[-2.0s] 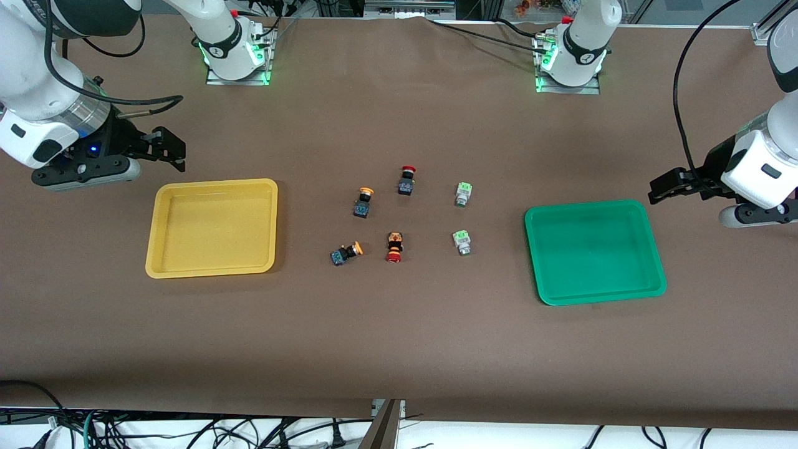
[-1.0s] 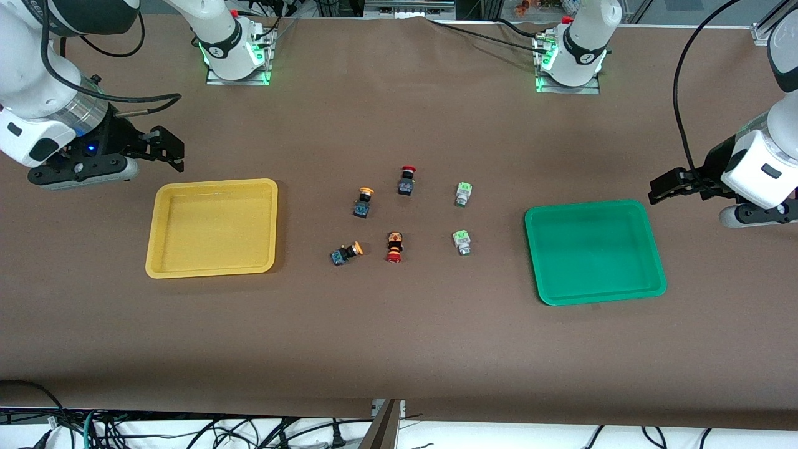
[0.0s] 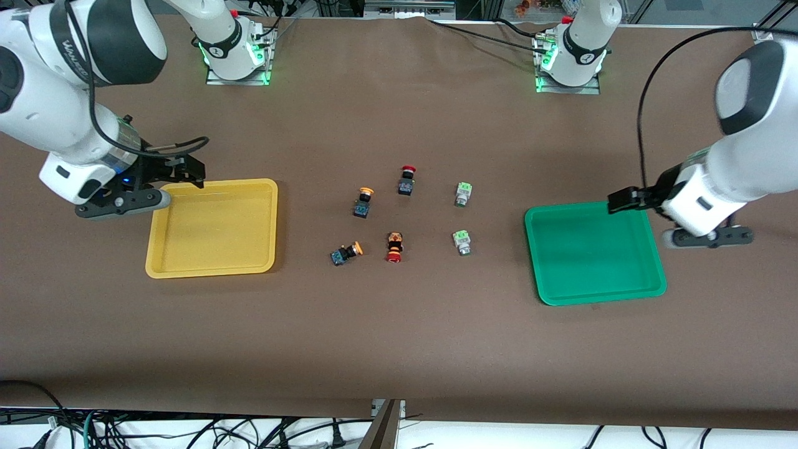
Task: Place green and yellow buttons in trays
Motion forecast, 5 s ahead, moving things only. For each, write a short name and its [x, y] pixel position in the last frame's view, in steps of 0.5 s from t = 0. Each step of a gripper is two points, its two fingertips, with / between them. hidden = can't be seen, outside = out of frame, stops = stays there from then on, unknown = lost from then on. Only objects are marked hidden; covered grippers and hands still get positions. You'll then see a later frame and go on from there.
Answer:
yellow push button: [347, 253] [347, 253] [347, 253] [347, 253] [347, 253] [346, 253] [338, 253] [297, 248] [241, 236] [217, 232] [217, 232]
green push button: [463, 193] [463, 193] [463, 193] [463, 193] hidden hidden hidden hidden hidden [610, 238] [608, 236]
robot's left gripper: [608, 210]/[652, 208] [530, 235]/[569, 233] [477, 226]/[512, 226] [458, 203]/[491, 207] [451, 193]/[482, 199] [456, 193]/[472, 196] [471, 209]/[485, 211] [552, 240]/[568, 242] [593, 239]/[608, 239] [602, 236]/[616, 235] [593, 247]/[619, 243]
robot's right gripper: [156, 193]/[201, 185] [222, 209]/[264, 205] [299, 227]/[334, 234] [322, 234]/[350, 250] [329, 241]/[355, 258] [333, 245]/[354, 259] [334, 251]/[347, 258] [286, 251]/[301, 255] [220, 235]/[236, 235] [204, 231]/[223, 230] [227, 214]/[259, 215]

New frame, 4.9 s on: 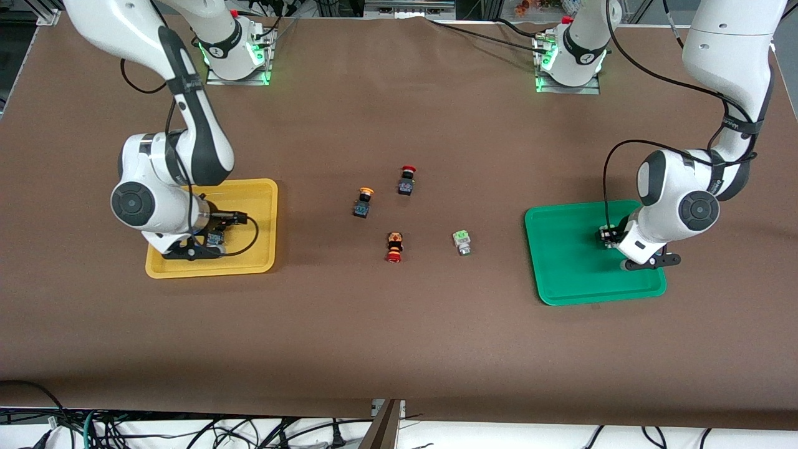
yellow push button: [363, 202] [363, 202] [363, 202] [363, 202] [358, 206] [310, 220] [264, 228] [252, 229] stops
green push button: [463, 242] [463, 242] [463, 242] hidden hidden [554, 262] [568, 255] [573, 251] stops
robot's left gripper: [599, 240]/[619, 237] [545, 252]/[578, 251] [467, 246]/[499, 243] [444, 240]/[474, 237] [452, 240]/[465, 238] [516, 252]/[530, 253] [567, 247]/[582, 249] [564, 250]/[593, 254] [603, 229]/[646, 235] [640, 179]/[688, 178] [651, 174]/[699, 172]
robot's right gripper: [211, 221]/[242, 221] [293, 191]/[326, 196] [348, 184]/[377, 192] [349, 194]/[377, 201] [355, 199]/[367, 203] [308, 211]/[322, 213] [247, 226]/[259, 225] [241, 227]/[257, 226] [226, 229]/[261, 227] [221, 210]/[259, 207] [193, 176]/[235, 171]

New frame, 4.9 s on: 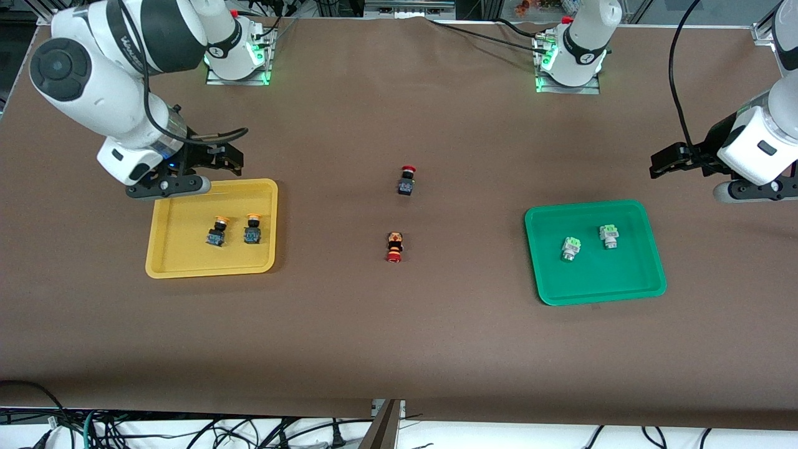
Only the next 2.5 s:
robot's right gripper: [196, 177]/[237, 172] [187, 169]/[231, 163] [159, 168]/[204, 162] [151, 169]/[198, 163] [146, 174]/[193, 168] [143, 181]/[191, 176]

